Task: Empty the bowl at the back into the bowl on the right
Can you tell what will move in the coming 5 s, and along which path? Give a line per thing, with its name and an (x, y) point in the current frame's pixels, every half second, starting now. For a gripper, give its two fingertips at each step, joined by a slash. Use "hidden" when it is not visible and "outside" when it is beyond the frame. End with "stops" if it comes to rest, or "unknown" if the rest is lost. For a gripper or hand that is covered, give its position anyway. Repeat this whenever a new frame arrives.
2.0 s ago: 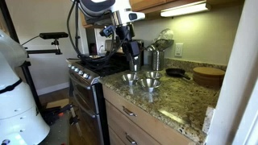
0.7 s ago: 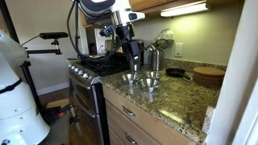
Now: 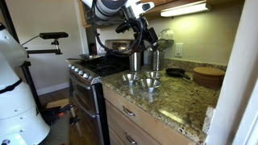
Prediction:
gripper: (156, 50)/(146, 50) (157, 50)/(147, 51) (157, 50)/(147, 50) (152, 50)/(143, 49) (155, 52)/(145, 51) (159, 56)/(148, 56) (167, 60)/(155, 60) (167, 67)/(156, 65) (166, 70)/(154, 67) (165, 72)/(154, 68) (165, 75)/(154, 71)

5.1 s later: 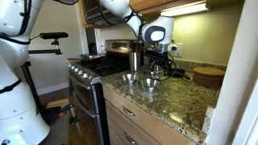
small steel bowl: (153, 76) (153, 76) (153, 76) (153, 76) (153, 76) (152, 76) (152, 76) (154, 75) (155, 75) (157, 73) (159, 71)
gripper: (165, 76)/(154, 71) (164, 78)/(153, 74) (164, 80)/(153, 75) (165, 80)/(154, 75) (165, 82)/(154, 77) (162, 81)/(157, 79) (161, 79)/(160, 79) (163, 79)/(162, 78) (166, 76)/(165, 76) (167, 73)/(166, 72) (169, 70)/(168, 69)

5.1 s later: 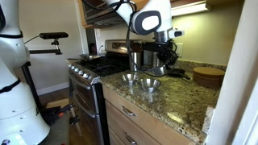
small steel bowl: (159, 71) (159, 71) (157, 71) (155, 72) (154, 72) (153, 72) (152, 72) (151, 72) (152, 71) (153, 70) (155, 70)
gripper: (169, 69)/(168, 69) (170, 70)/(169, 70) (165, 68)/(164, 68) (164, 68)/(163, 68) (164, 68)/(163, 68) (162, 68)/(161, 68) (160, 68)/(159, 68) (159, 67)/(158, 68) (159, 66)/(158, 67) (160, 64)/(159, 65) (162, 62)/(162, 63)

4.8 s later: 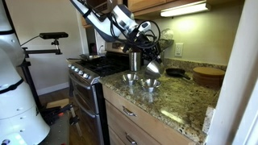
small steel bowl: (154, 70) (157, 70) (156, 70) (154, 68) (152, 67) (153, 66) (153, 65) (152, 64) (150, 62) (150, 63) (149, 66)
gripper: (161, 63)/(160, 63) (164, 62)/(163, 63) (163, 61)/(163, 62) (161, 59)/(160, 60) (158, 58)/(157, 60) (159, 57)/(158, 58) (158, 56)/(157, 57) (157, 54)/(156, 56) (154, 53)/(153, 54) (154, 52)/(154, 53) (154, 56)/(153, 57)

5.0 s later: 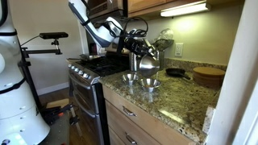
small steel bowl: (149, 66) (152, 67) (152, 66) (150, 63) (149, 62) (150, 64) (150, 67) (149, 70) (148, 71) (148, 72) (150, 74)
gripper: (154, 56)/(153, 57) (158, 60)/(158, 61) (158, 62)/(158, 62) (157, 61)/(156, 61) (157, 60)/(156, 60) (158, 63)/(157, 63) (158, 67)/(157, 66) (156, 70)/(156, 70) (155, 71)/(154, 71) (155, 72)/(155, 71) (156, 74)/(155, 74)

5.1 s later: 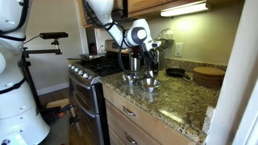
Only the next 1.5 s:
gripper: (156, 74)/(155, 74) (159, 74)/(157, 74) (162, 74)/(156, 72) (164, 70)/(157, 69)

